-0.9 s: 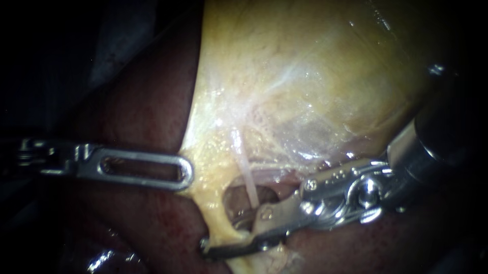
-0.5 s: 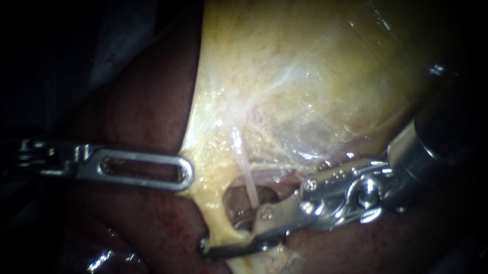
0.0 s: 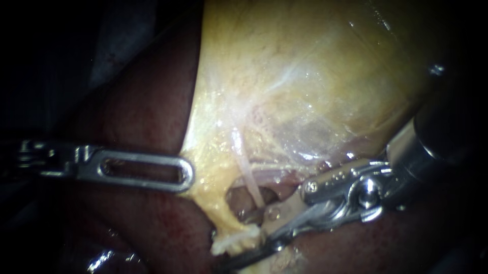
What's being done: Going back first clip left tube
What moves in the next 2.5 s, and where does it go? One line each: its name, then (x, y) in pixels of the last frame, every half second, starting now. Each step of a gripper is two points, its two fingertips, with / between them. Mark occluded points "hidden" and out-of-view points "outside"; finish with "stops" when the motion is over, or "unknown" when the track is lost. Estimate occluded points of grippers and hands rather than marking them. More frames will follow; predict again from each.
white surgical clip: (234, 238) (232, 238) (231, 239) (231, 239) (238, 241) (250, 246)
yellow gallbladder with duct: (302, 88) (302, 88) (302, 88) (304, 88) (311, 88) (323, 89)
left gripper: (193, 175)/(191, 171) (194, 176)/(191, 172) (194, 175)/(191, 172) (196, 174)/(194, 171) (212, 176)/(209, 172) (239, 181)/(236, 177)
right gripper: (213, 234)/(215, 268) (228, 214)/(228, 260) (273, 170)/(277, 219) (315, 134)/(322, 183) (334, 126)/(340, 175) (339, 130)/(345, 177)

